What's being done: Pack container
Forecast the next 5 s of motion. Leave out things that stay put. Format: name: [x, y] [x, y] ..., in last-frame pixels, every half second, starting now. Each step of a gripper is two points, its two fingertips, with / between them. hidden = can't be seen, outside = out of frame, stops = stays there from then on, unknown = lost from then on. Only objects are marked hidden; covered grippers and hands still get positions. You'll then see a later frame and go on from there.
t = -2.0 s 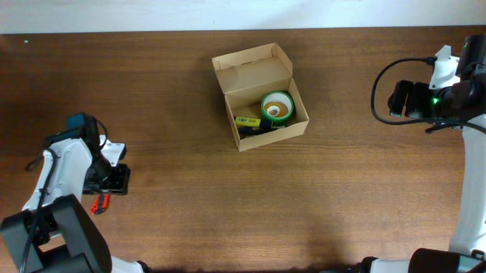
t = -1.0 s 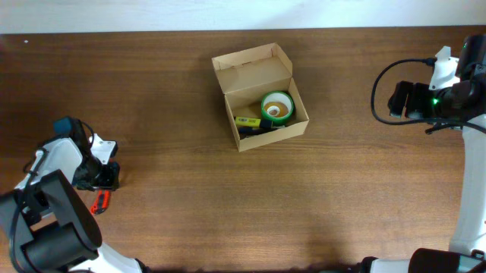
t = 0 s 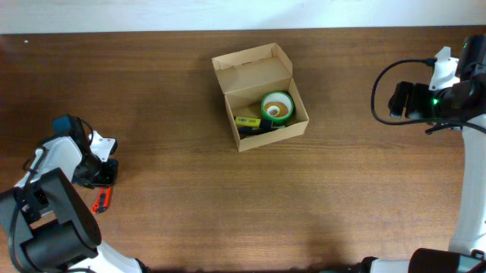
red utility knife: [105, 193] [105, 177] [127, 107] [228, 103] hidden [267, 113] [268, 114] [266, 119] [262, 124] stops
robot's left gripper: [107, 185]/[113, 185] [106, 170]/[112, 170] [128, 80]/[135, 83] [235, 91]/[238, 97] [266, 97]/[267, 103] [270, 99]/[272, 105] [269, 108]/[271, 113] [267, 116]/[269, 121] [263, 103]/[275, 130] [273, 68]/[287, 95] [236, 41]/[236, 41]
robot's right gripper: [390, 104]/[432, 112] [390, 104]/[432, 112] [390, 103]/[432, 112] [390, 104]/[432, 112] [390, 104]/[432, 113] [390, 105]/[432, 113] [390, 105]/[432, 113] [390, 105]/[432, 113] [390, 105]/[432, 113] [390, 104]/[432, 113] [414, 96]/[414, 96]

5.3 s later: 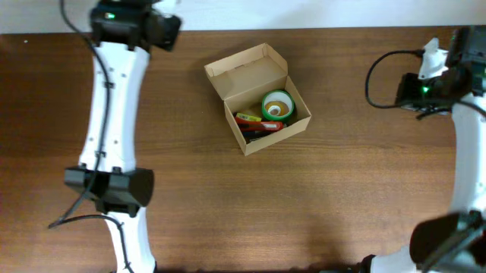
red utility knife: [260, 124] [260, 124] [260, 124] [253, 123] [246, 121] [241, 120] stops
cardboard box with lid: [258, 99] [258, 99] [258, 99] [256, 98] [254, 98] [252, 98] [252, 98] [252, 98] [252, 98] [253, 92] [253, 88]
green tape roll: [277, 105] [277, 105] [277, 105] [274, 108] [270, 111] stops
robot's left gripper: [160, 29]/[160, 29] [152, 67]/[152, 67] [153, 67]/[153, 67] [153, 67]/[153, 67] [168, 60]/[168, 60] [199, 81]/[199, 81] [208, 78]/[208, 78] [213, 68]/[213, 68] [224, 73]/[224, 73] [227, 63]/[227, 63] [229, 48]/[229, 48]
robot's right gripper: [397, 98]/[397, 98] [334, 110]/[334, 110] [315, 116]/[315, 116] [292, 127]/[292, 127] [317, 104]/[317, 104] [310, 89]/[310, 89] [301, 97]/[301, 97] [293, 91]/[293, 91] [290, 84]/[290, 84] [288, 77]/[288, 77] [287, 67]/[287, 67]

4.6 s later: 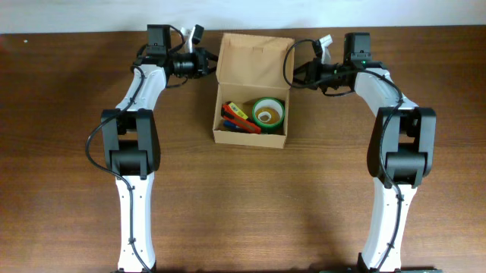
cardboard box with lid: [253, 90] [254, 87] [254, 90] [251, 116] stops
robot's left gripper: [227, 61]/[227, 61] [228, 42]/[228, 42] [231, 56]/[231, 56] [234, 65]/[234, 65] [223, 63]/[223, 63] [223, 74]/[223, 74] [217, 91]/[217, 91] [214, 98]/[214, 98] [223, 106]/[223, 106] [222, 110]/[222, 110] [222, 117]/[222, 117]
robot's right gripper: [288, 75]/[288, 75] [287, 62]/[287, 62] [295, 53]/[295, 53] [289, 65]/[289, 65] [298, 66]/[298, 66] [293, 82]/[293, 82] [289, 102]/[289, 102] [285, 114]/[285, 114] [282, 117]/[282, 117] [282, 125]/[282, 125] [282, 131]/[282, 131]

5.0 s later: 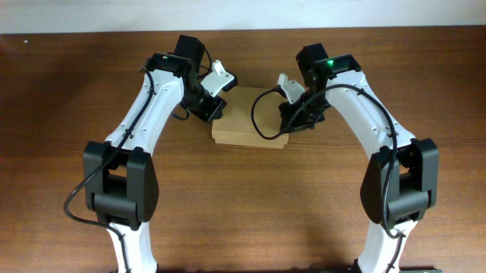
robot's left gripper: [222, 117]/[222, 117] [216, 90]/[216, 90] [166, 67]/[167, 68] [116, 89]/[120, 90] [93, 91]/[134, 99] stops
robot's right gripper: [282, 131]/[282, 131] [290, 101]/[290, 101] [343, 79]/[343, 79] [387, 98]/[387, 98] [372, 105]/[413, 107] [374, 106]/[415, 108] [374, 106]/[415, 108] [377, 92]/[418, 94] [396, 59]/[442, 65] [373, 129]/[416, 132] [352, 160]/[393, 157]

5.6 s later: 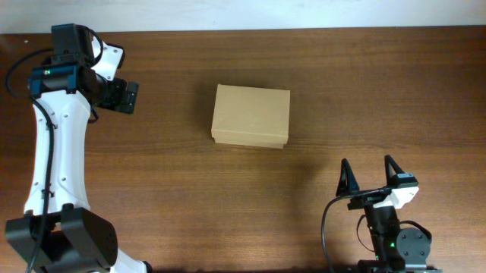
robot's left gripper: [92, 91]/[133, 99] [92, 91]/[133, 99] [92, 91]/[133, 99] [92, 91]/[133, 99] [73, 83]/[124, 88] [109, 160]/[151, 154] [125, 180]/[161, 172] [137, 183]/[172, 178] [136, 178]/[171, 175] [140, 178]/[176, 176] [140, 178]/[176, 176]

